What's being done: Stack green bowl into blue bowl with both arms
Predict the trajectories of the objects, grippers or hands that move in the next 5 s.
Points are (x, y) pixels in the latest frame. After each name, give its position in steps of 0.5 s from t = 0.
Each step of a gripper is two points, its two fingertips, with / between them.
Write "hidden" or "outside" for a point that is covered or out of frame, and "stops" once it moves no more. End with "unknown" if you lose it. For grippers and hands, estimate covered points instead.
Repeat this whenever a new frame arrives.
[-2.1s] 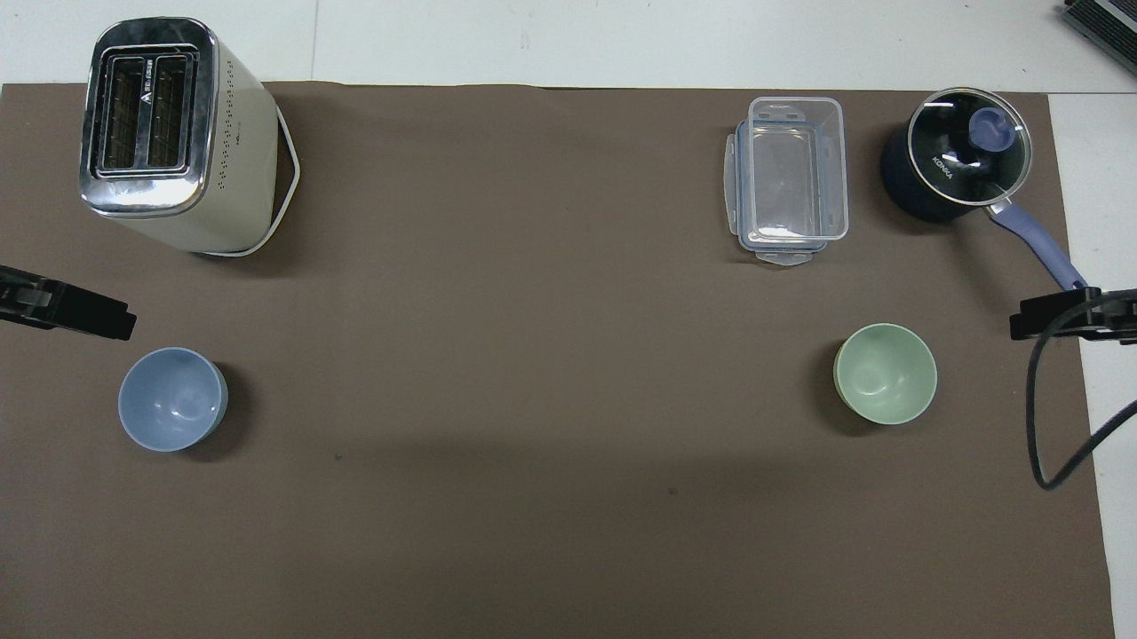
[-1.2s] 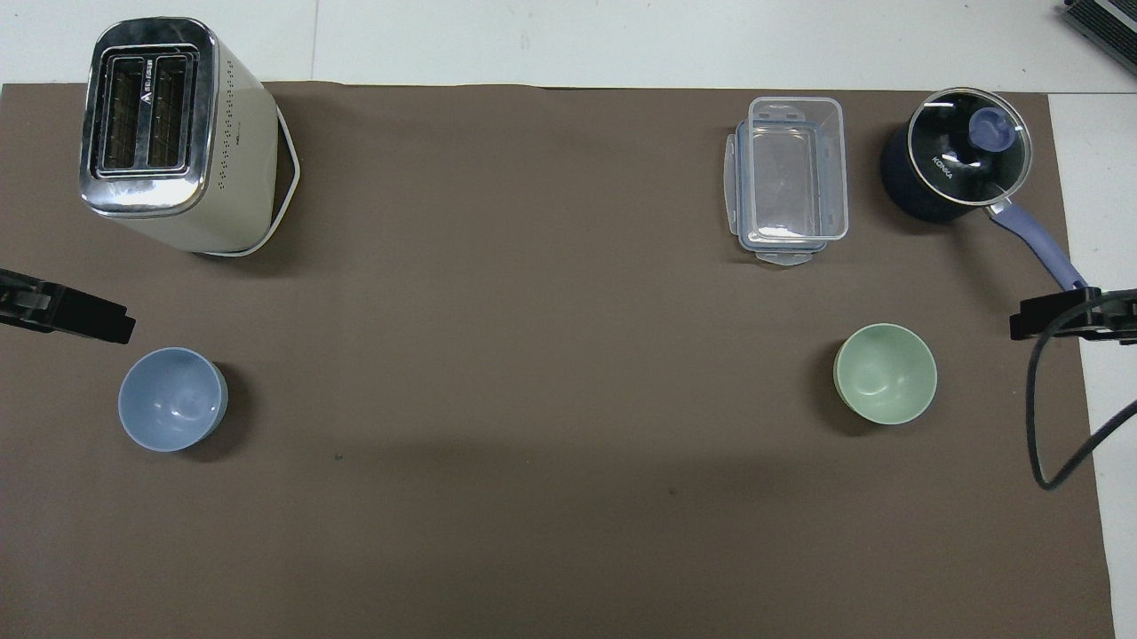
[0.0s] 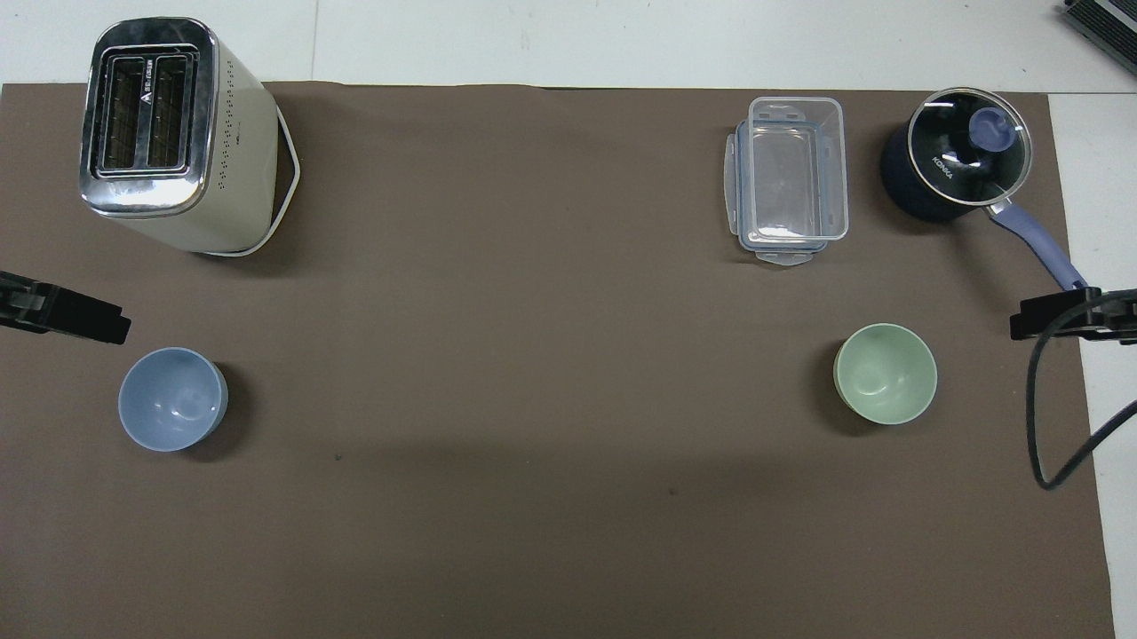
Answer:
robot's left gripper: (116, 329)/(13, 309) (115, 329)/(12, 310) (111, 329)/(9, 310) (111, 329)/(9, 310) (111, 329)/(9, 310) (112, 330)/(10, 311) (104, 330)/(1, 313) (67, 321)/outside (76, 324)/outside (96, 341)/(25, 331) (115, 366)/(58, 357)

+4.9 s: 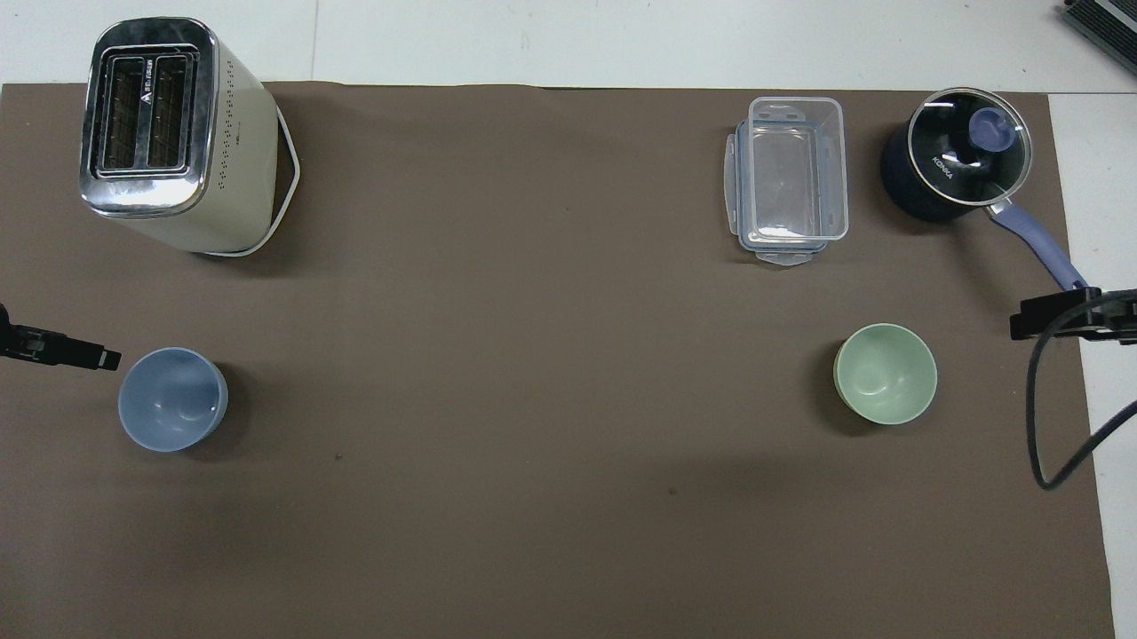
blue bowl: (172, 399) (172, 399) (172, 399) (179, 396) (181, 391) (274, 387) (418, 387) (508, 394) (526, 399) stops
robot's left gripper: (111, 360)/(52, 350) (141, 379)/(92, 374) (156, 392)/(118, 389) (142, 391)/(140, 391) (144, 383)/(142, 383) (225, 378)/(223, 378) (382, 378)/(379, 378) (482, 400)/(480, 400) (484, 401)/(481, 401) (501, 387)/(459, 393) (399, 349)/(326, 349)

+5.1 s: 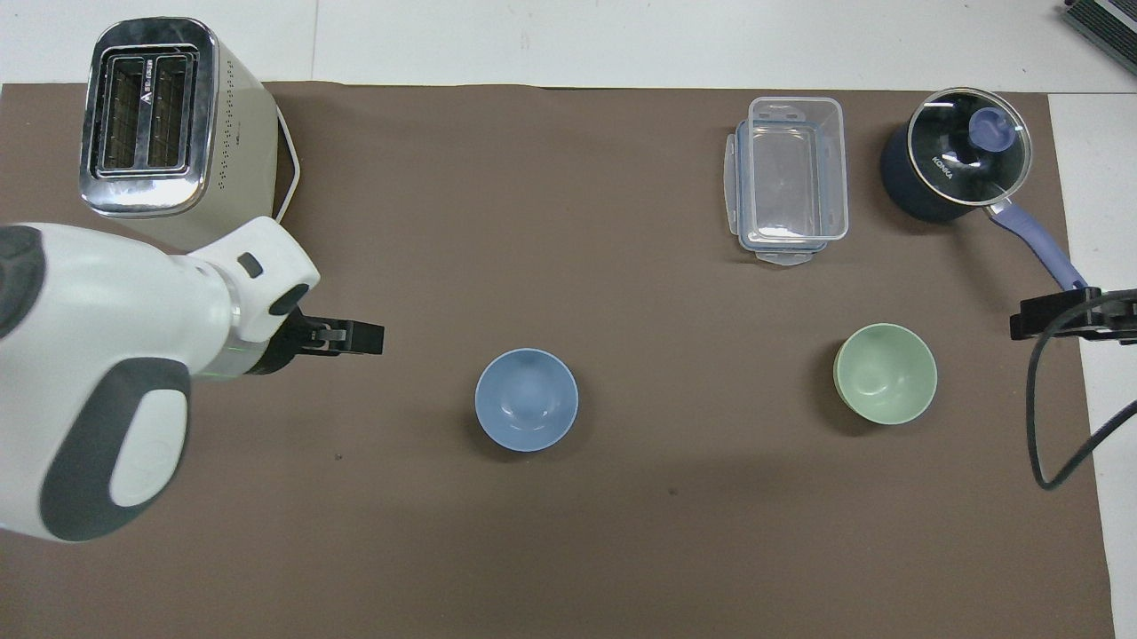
green bowl: (885, 373) (885, 373) (885, 373) (885, 373) (885, 373) (885, 373) (885, 373) (885, 373) (885, 373) (885, 344) (911, 339)
robot's left gripper: (366, 338)/(290, 336) (248, 303)/(160, 294) (147, 290)/(50, 280) (143, 277)/(45, 263) (147, 290)/(50, 274) (146, 304)/(50, 288) (142, 327)/(45, 310) (138, 327)/(42, 310) stops
robot's right gripper: (1123, 331)/(1020, 326) (1123, 331)/(1020, 326) (1123, 331)/(1020, 326) (1123, 331)/(1020, 326) (1120, 330)/(1018, 326) (1052, 323)/(967, 325) (1004, 331)/(934, 334) (962, 341)/(900, 342) (938, 349)/(902, 351) (927, 338)/(924, 338) (956, 328)/(953, 329)

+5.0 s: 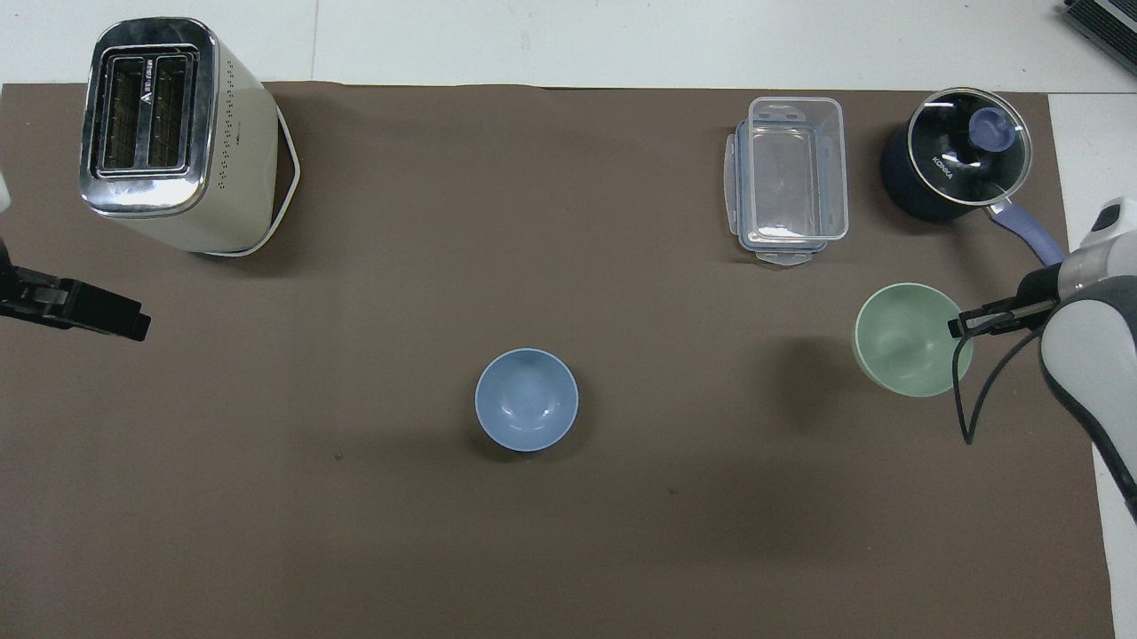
green bowl: (911, 339) (872, 339) (726, 345) (579, 373) (535, 386) (526, 403) stops
robot's right gripper: (956, 328)/(952, 329) (866, 315)/(862, 317) (733, 332)/(730, 333) (612, 365)/(608, 365) (582, 382)/(578, 383) (576, 397)/(572, 397) (579, 397)/(575, 398) (576, 383)/(572, 383) (576, 384)/(573, 384) (580, 392)/(576, 393) (612, 368)/(555, 375)

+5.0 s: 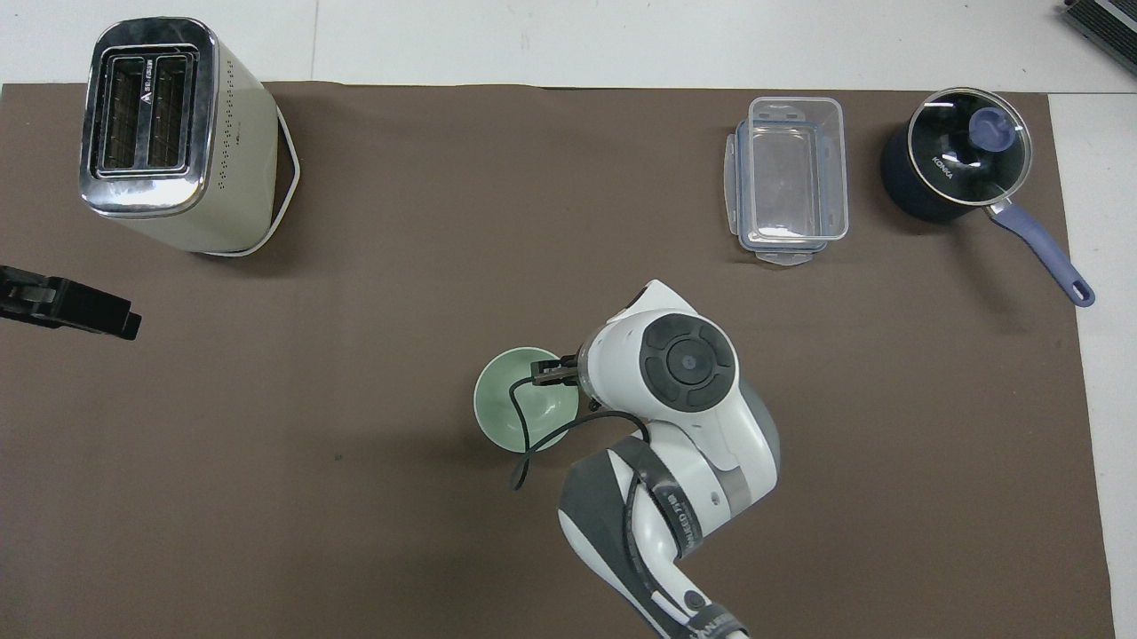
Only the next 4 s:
robot's right gripper: (616, 365)/(557, 372) (759, 298)/(683, 297) (900, 276)/(812, 262) (1035, 285)/(935, 273) (1135, 313)/(1031, 292) outside/(1044, 305) outside/(1036, 307) stops

